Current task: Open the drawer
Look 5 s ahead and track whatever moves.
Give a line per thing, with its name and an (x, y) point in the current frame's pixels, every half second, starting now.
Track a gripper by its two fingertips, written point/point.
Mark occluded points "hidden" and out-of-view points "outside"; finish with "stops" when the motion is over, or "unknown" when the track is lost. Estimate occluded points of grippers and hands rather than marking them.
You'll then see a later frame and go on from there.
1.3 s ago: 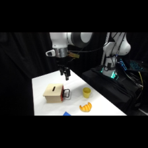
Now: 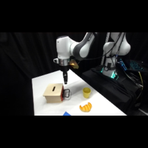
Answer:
wooden drawer with red front and black handle: (58, 93) (58, 93) (58, 93) (58, 93) (58, 93) (59, 93) (63, 93) (69, 93) (73, 92) stops
wooden box with slotted top: (54, 93) (54, 93) (54, 93) (54, 93) (54, 93) (54, 93) (55, 93) (60, 93) (62, 94) stops
black robot gripper: (65, 79)/(66, 84) (65, 82)/(66, 86) (65, 85)/(65, 88) (66, 88)/(66, 91) (66, 91)/(66, 94) (68, 93)/(68, 95) (73, 93)/(73, 96) (78, 92)/(79, 95) (82, 90)/(83, 92) (82, 84)/(83, 87) (80, 76)/(83, 80)

